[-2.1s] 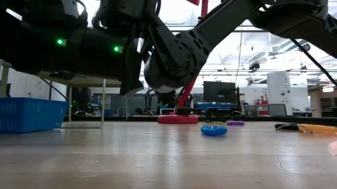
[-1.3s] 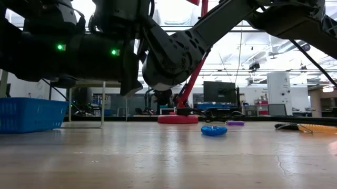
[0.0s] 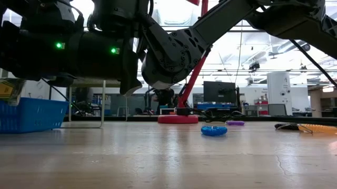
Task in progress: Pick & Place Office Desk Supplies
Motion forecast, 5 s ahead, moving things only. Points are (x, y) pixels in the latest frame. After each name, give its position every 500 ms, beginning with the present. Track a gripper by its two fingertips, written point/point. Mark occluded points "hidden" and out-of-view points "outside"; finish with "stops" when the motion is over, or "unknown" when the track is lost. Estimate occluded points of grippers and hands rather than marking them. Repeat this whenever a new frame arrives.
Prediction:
robot's right gripper: outside outside outside outside outside (25, 26)/(47, 41) (24, 34)/(54, 55) (25, 47)/(57, 65) outside/(36, 81) outside/(33, 88) outside/(33, 88)

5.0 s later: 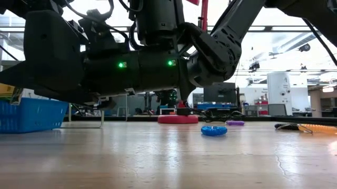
yellow and green plastic-wrapped packet: (8, 91) (8, 91) (8, 91) (8, 91) (8, 91) (7, 90) (2, 72) hidden hidden hidden hidden
robot's right gripper: outside/(33, 88) (5, 77)/(33, 88) outside/(21, 91) outside/(19, 92) outside/(15, 91) (4, 86)/(9, 87) outside outside outside outside outside

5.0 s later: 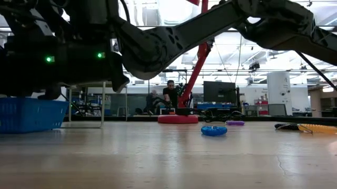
robot's right gripper: outside outside outside outside outside outside outside (79, 41)/(88, 55) (183, 21)/(182, 30) (227, 5)/(223, 12) outside/(242, 7)

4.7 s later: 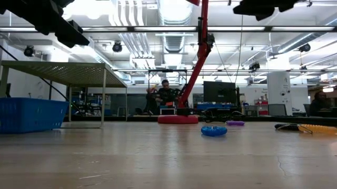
robot's right gripper: (239, 5)/(234, 11) outside/(247, 8) outside/(250, 6) outside/(249, 8) (251, 40)/(253, 48) (230, 60)/(235, 67) (208, 93)/(216, 97) (204, 94)/(212, 97) (199, 96)/(208, 98) (215, 121)/(224, 121) (213, 130)/(222, 130)

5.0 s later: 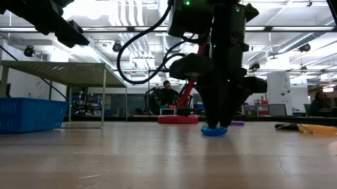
blue coil keychain: (214, 131) (215, 131) (206, 125) (187, 113) (136, 85) (107, 84) (98, 106) (86, 120) (79, 123) (78, 122) (76, 123)
robot's right gripper: (213, 130)/(222, 130) (215, 135)/(223, 135) (218, 135)/(221, 136) (191, 117)/(194, 118) (128, 76)/(130, 79) (102, 77)/(105, 79) (99, 109)/(102, 111) (84, 117)/(87, 119) (79, 123)/(82, 124) (77, 121)/(80, 122) (75, 120)/(82, 123)

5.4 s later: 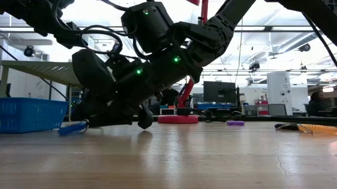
robot's left gripper: (87, 46)/(75, 38) (87, 46)/(75, 38) (86, 46)/(75, 38) (86, 47)/(74, 40) (85, 48)/(74, 40) (85, 48)/(73, 41) (85, 48)/(73, 41) (97, 27)/(89, 13) (100, 45)/(90, 35) (88, 80)/(75, 73) (69, 122)/(57, 123)
robot's right gripper: (71, 117)/(84, 123) (75, 100)/(90, 107) (124, 43)/(131, 52) (191, 11)/(190, 22) (219, 13)/(219, 22) (224, 16)/(223, 25) stops

